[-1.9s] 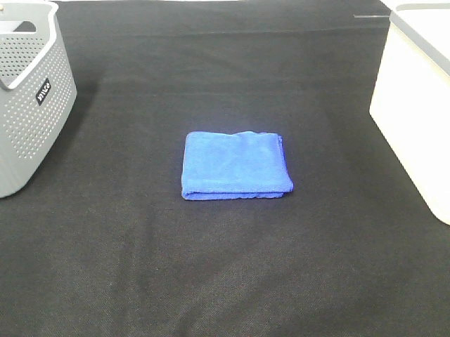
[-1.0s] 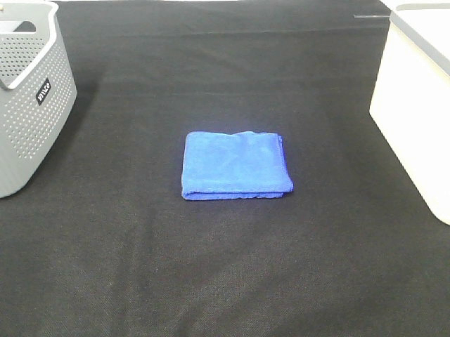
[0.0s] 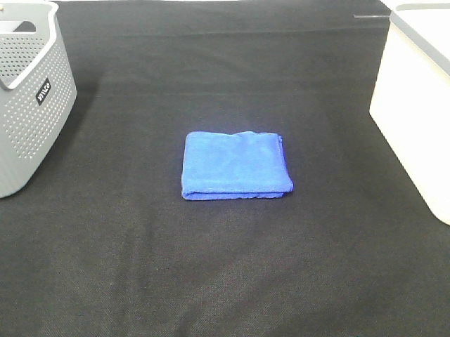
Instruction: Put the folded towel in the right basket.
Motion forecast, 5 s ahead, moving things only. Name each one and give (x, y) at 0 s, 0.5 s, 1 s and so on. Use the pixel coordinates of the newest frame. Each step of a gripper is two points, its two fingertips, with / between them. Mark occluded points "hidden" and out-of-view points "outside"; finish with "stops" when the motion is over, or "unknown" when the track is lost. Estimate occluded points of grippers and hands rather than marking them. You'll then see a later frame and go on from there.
folded blue towel: (236, 165) (236, 165) (236, 165) (236, 165) (236, 165) (236, 165) (236, 165) (236, 165) (235, 165) (229, 154) (247, 100)
black robot gripper: outside outside outside outside outside outside (266, 120)/(318, 141) (261, 145)/(304, 165) (231, 146)/(273, 162) (229, 151)/(239, 152) (231, 86)/(239, 88)

